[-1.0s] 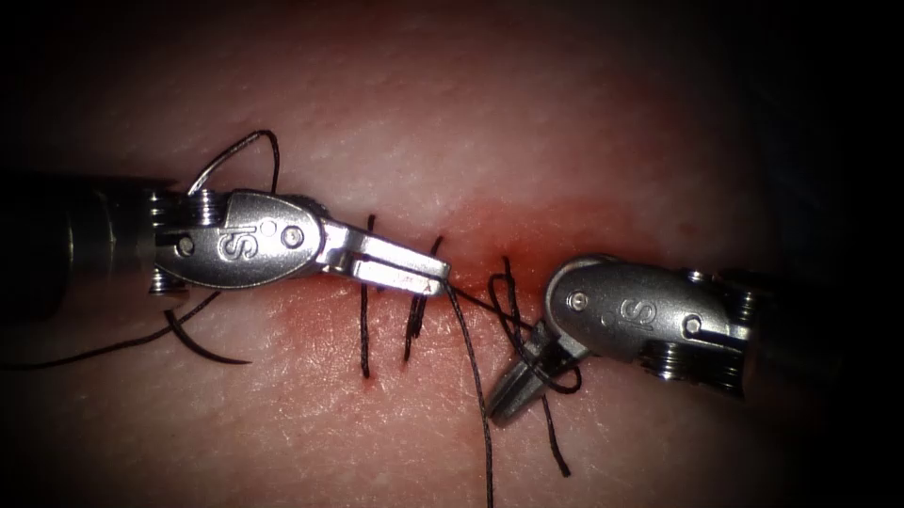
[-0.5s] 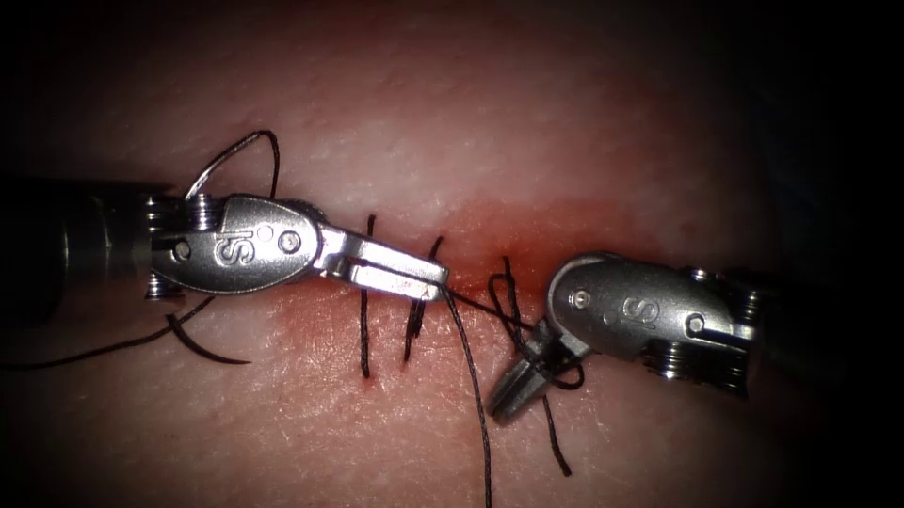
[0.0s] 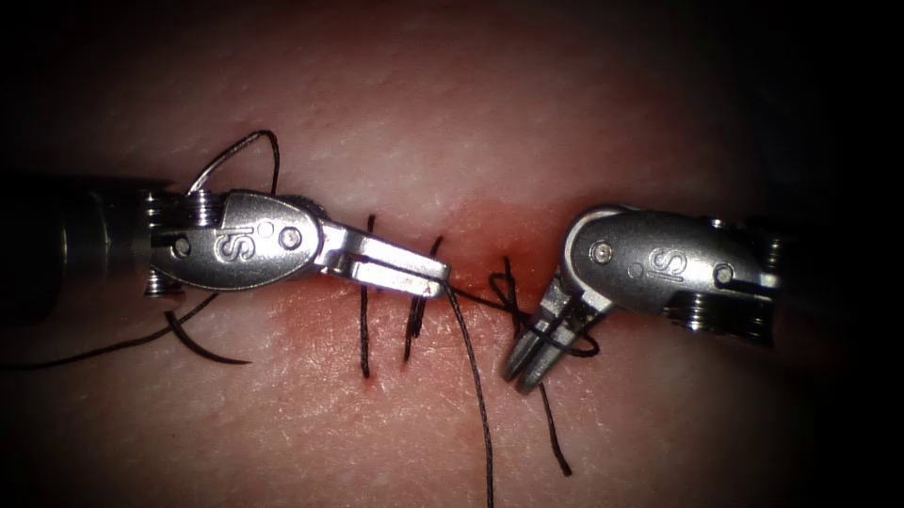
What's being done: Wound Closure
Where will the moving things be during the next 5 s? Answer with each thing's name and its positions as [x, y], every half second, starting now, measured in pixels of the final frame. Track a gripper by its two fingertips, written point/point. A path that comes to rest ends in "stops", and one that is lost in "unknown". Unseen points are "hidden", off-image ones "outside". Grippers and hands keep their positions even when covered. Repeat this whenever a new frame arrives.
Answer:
black suture thread: [508, 347] [511, 347] [511, 357] [510, 365] [508, 370] [506, 369] [501, 357] [496, 346] [499, 340] [506, 336] [508, 336]
left gripper: [449, 271]/[439, 289] [452, 258]/[444, 278] [457, 259]/[448, 279] [460, 262]/[451, 282] [456, 275]/[448, 294] [451, 295]/[444, 313] [446, 360]/[440, 378] [441, 424]/[435, 443] [451, 498]/[444, 506] outside outside
right gripper: [506, 377]/[523, 391] [482, 368]/[571, 422] [488, 406]/[578, 444] [492, 441]/[578, 465] [496, 461]/[553, 479] [519, 452]/[532, 464] [516, 396]/[528, 407] [513, 340]/[524, 350] [514, 294]/[527, 303] [510, 271]/[523, 279] [503, 244]/[516, 254]

